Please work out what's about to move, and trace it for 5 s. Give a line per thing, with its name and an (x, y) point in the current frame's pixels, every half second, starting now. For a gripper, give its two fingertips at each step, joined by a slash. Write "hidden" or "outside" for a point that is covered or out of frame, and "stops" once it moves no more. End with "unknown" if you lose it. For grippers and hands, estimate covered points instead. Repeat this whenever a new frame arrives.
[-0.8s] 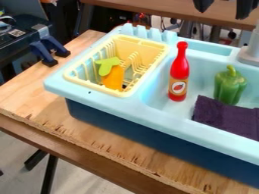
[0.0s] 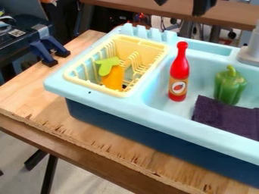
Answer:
orange toy carrot: (112, 76) (112, 76) (112, 76) (112, 76) (112, 76) (112, 77) (107, 67) (111, 30) (182, 28) (235, 78) (242, 91)
black robot gripper: (160, 6)/(197, 16) (129, 14)/(162, 24) (114, 31)/(144, 38) (96, 47)/(125, 51) (91, 65)/(120, 67) (96, 84)/(123, 87) (96, 74)/(119, 76) (101, 34)/(123, 35) (172, 28)/(197, 35) (231, 75)/(251, 86) (237, 87)/(254, 99)

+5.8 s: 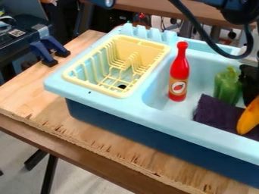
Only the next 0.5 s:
orange toy carrot: (253, 111) (252, 106)
black robot gripper: (248, 107)/(257, 119) (250, 83)/(257, 94)

